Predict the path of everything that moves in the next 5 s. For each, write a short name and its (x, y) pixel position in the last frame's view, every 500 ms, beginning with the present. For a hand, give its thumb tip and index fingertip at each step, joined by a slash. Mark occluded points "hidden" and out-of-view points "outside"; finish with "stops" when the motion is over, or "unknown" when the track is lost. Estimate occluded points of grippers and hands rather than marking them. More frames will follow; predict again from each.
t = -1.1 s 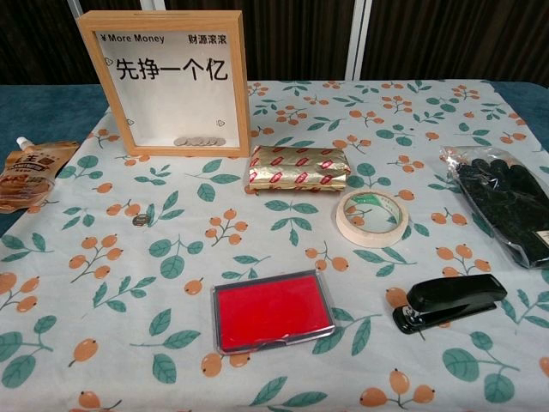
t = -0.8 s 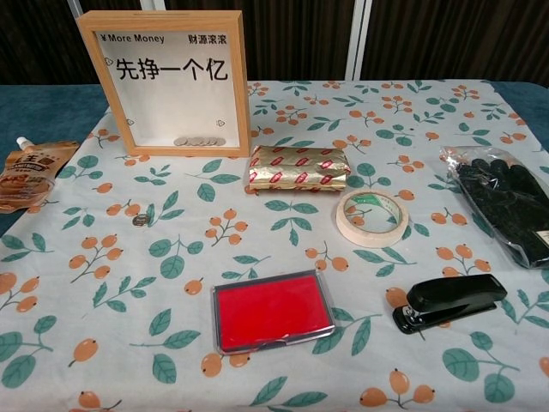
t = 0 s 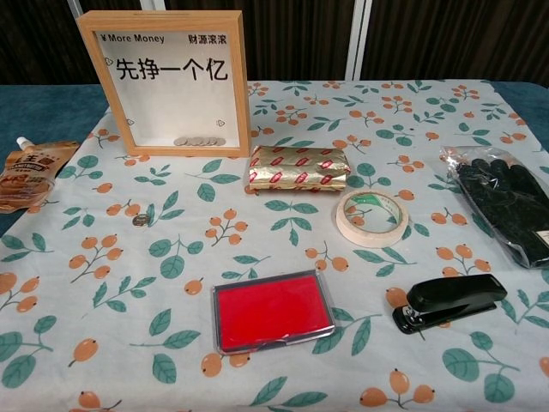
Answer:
small metal coin: (141, 220) (141, 220) (141, 220) (141, 220) (141, 219) (141, 219) (140, 218) (139, 217) (141, 214) (138, 208) (129, 197)
left robot hand: outside (6, 166)/(17, 105) (89, 206)/(124, 149) (122, 215)/(154, 162) (135, 221)/(166, 169) (140, 224)/(170, 173) (140, 226)/(164, 185) (141, 226)/(154, 200) (141, 221)/(147, 209) (138, 209)/(142, 205) (129, 197)/(132, 193)

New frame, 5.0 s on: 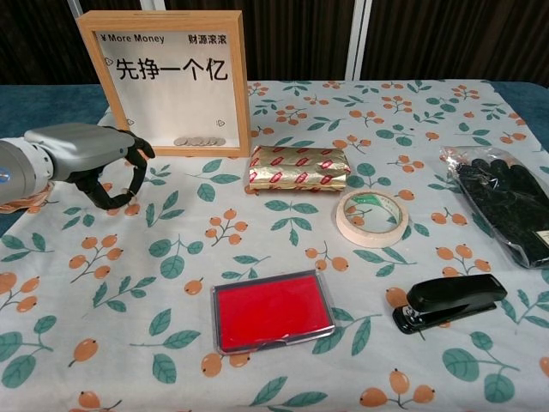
small metal coin: (129, 197) (136, 142) (143, 15) hidden hidden (159, 2) (162, 10) (160, 11) (164, 38) (177, 142) (177, 142)
left robot hand: (129, 197)/(132, 193) (135, 143)/(139, 139) (142, 10)/(147, 6) outside outside outside (163, 7)/(166, 2) (161, 12)/(166, 7) (164, 9)/(170, 3) outside outside

